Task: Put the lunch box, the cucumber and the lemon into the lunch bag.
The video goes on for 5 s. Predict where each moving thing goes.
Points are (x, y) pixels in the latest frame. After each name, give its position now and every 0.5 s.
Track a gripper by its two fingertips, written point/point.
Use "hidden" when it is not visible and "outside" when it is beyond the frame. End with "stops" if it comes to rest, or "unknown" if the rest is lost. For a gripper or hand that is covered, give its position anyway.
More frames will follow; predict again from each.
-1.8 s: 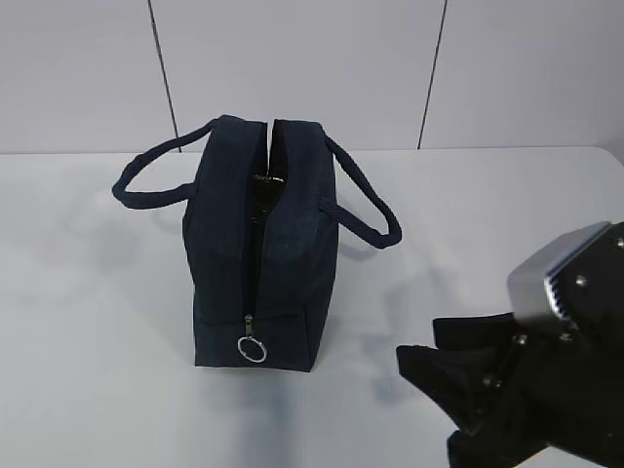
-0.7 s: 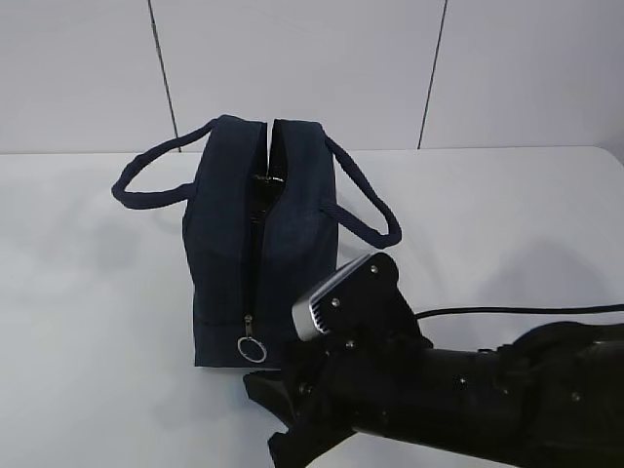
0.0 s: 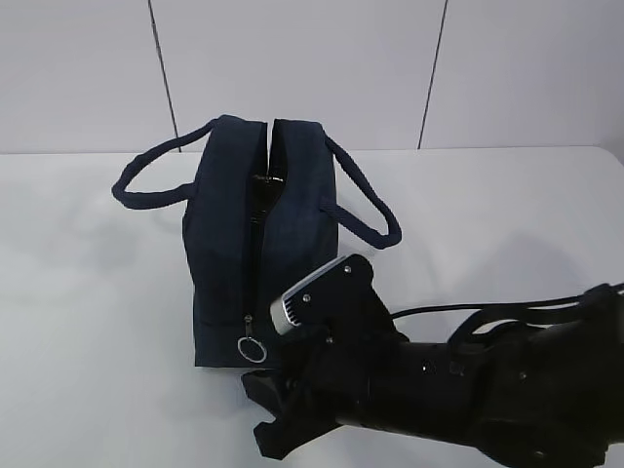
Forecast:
robot's right gripper: (249, 383)/(276, 361) (238, 372)/(265, 351) (234, 371)/(261, 351) (235, 373)/(261, 353) (238, 370)/(258, 355) (238, 370)/(258, 355) (238, 370)/(258, 355) (240, 368)/(257, 356) (245, 364)/(254, 357) (252, 362)/(262, 356) (249, 356)/(259, 350)

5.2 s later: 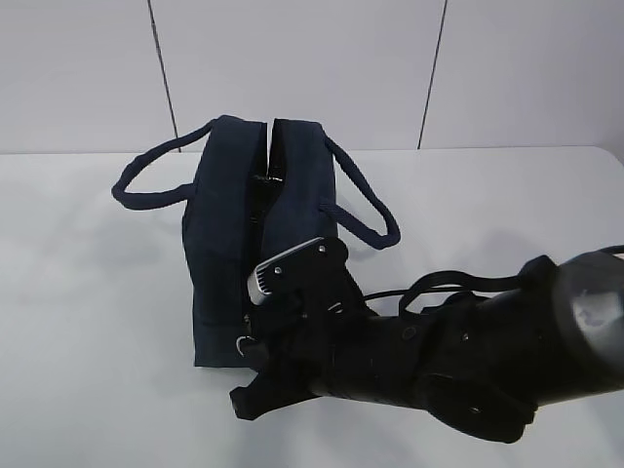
navy lunch bag: (260, 244) (260, 244) (260, 244) (260, 244) (265, 242) (270, 240) (262, 240) (259, 236) (258, 231) (257, 227) (264, 230)
robot's left gripper: outside outside outside outside/(10, 344) (22, 347)/(50, 350) (48, 350)/(72, 356) (87, 346)/(108, 355) (140, 298)/(158, 308) (166, 261)/(183, 272) (207, 245)/(225, 257) (218, 249)/(219, 249)
robot's right gripper: (250, 355)/(258, 350) (255, 354)/(255, 354) (268, 349)/(268, 349) (271, 332)/(271, 332) (271, 309)/(271, 309) (265, 277)/(265, 277) (247, 231)/(247, 231) (235, 181)/(235, 181) (232, 167)/(232, 167) (235, 168)/(235, 168) (234, 153)/(234, 153)

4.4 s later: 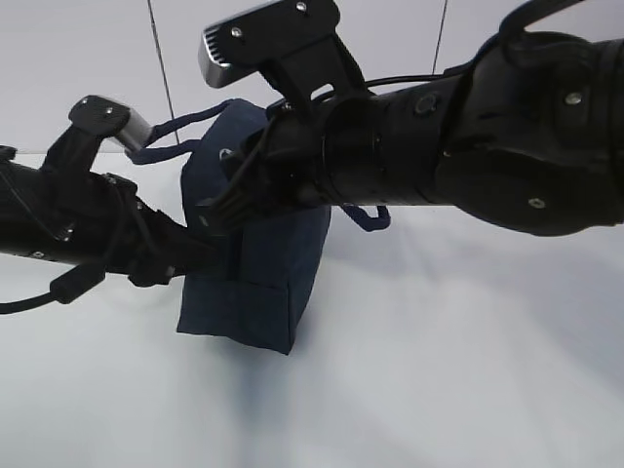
navy lunch bag: (256, 226) (263, 229) (269, 233) (276, 236) (277, 235) (278, 234) (278, 231) (284, 232) (276, 233) (271, 234) (268, 236)
robot's left gripper: (204, 244)/(222, 256) (217, 249)/(219, 249) (226, 254)/(227, 255) (248, 269)/(249, 269) (247, 269)/(248, 269) (248, 269)/(249, 270) (247, 268)/(248, 269) (243, 256)/(258, 265) (207, 128)/(233, 125) (208, 128)/(234, 121) (217, 136)/(248, 128)
robot's right gripper: (234, 167)/(234, 167) (234, 158)/(234, 158) (263, 116)/(263, 116) (279, 101)/(279, 101) (287, 99)/(287, 99) (299, 85)/(299, 85) (297, 88)/(297, 88) (309, 87)/(309, 87) (310, 93)/(310, 93) (308, 97)/(308, 97) (307, 101)/(307, 101)

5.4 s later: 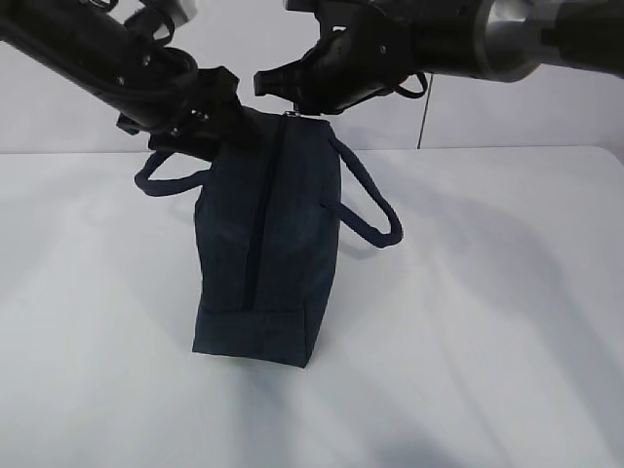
navy lunch bag: (266, 237) (257, 240) (251, 252) (237, 264) (229, 273) (221, 283) (217, 289) (216, 290) (215, 291) (213, 292) (212, 295)
robot's left gripper: (232, 158)/(262, 149) (241, 180)/(241, 179) (238, 201)/(238, 201) (228, 203)/(228, 203) (224, 207)/(224, 207) (220, 216)/(220, 216) (217, 219)/(217, 219) stops
robot's right gripper: (305, 104)/(305, 104) (302, 88)/(302, 88) (302, 93)/(302, 93) (302, 113)/(302, 113) (302, 135)/(302, 135) (302, 159)/(302, 159) (304, 168)/(304, 168) (307, 172)/(307, 172) (300, 175)/(300, 175) (293, 183)/(293, 183) (296, 191)/(296, 191)

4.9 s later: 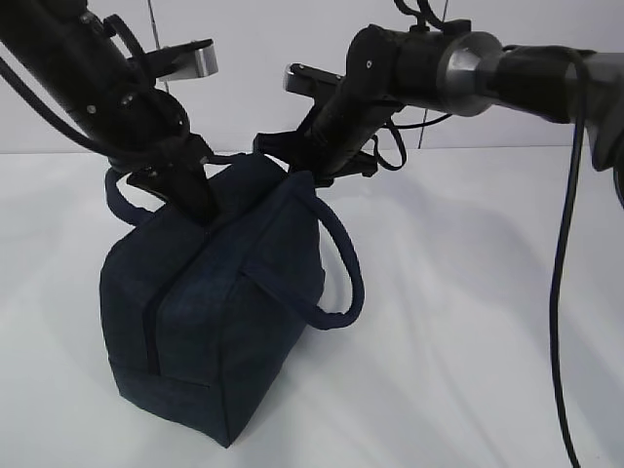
navy lunch bag: (212, 295) (212, 295) (211, 295) (210, 295) (208, 294) (207, 294) (208, 294) (209, 297) (211, 298) (217, 293) (222, 279)
robot's left gripper: (213, 219)/(213, 219) (215, 219)/(215, 219) (215, 222)/(215, 222) (191, 223)/(207, 226) (176, 139)/(206, 141) (237, 140)/(270, 143) (241, 188)/(274, 196) (255, 228)/(289, 239) (263, 240)/(274, 245) (268, 242)/(268, 243) (244, 239)/(244, 239)
robot's right gripper: (293, 191)/(293, 191) (298, 188)/(298, 188) (286, 174)/(314, 175) (302, 126)/(338, 124) (325, 58)/(364, 56) (396, 13)/(439, 0) (434, 45)/(478, 28) (465, 98)/(509, 79) (469, 90)/(514, 70) (474, 88)/(519, 67) (482, 85)/(527, 63)

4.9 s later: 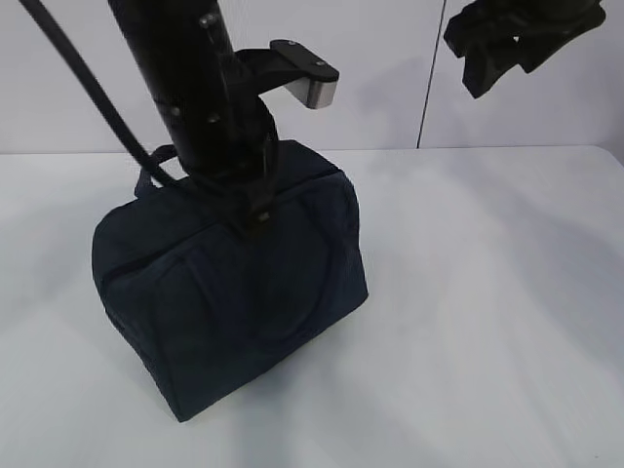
navy lunch bag: (227, 276) (204, 290) (181, 304) (182, 322) (182, 331) stops
robot's left gripper: (259, 233)/(259, 234) (175, 250)/(175, 250) (166, 247)/(166, 247) (177, 278)/(176, 283) (172, 233)/(182, 282) (150, 212)/(181, 249) (162, 227)/(197, 257) (163, 231)/(202, 257) (167, 238)/(211, 259) (176, 245)/(219, 263) (177, 246)/(220, 263)
robot's right gripper: (478, 86)/(523, 65) (483, 84)/(528, 62) (479, 86)/(523, 64) (472, 89)/(516, 69) (517, 123)/(565, 102) (510, 202)/(550, 196) (460, 250)/(497, 266) (409, 272)/(439, 296) (383, 249)/(397, 280) (367, 291)/(380, 314) (361, 319)/(372, 341)

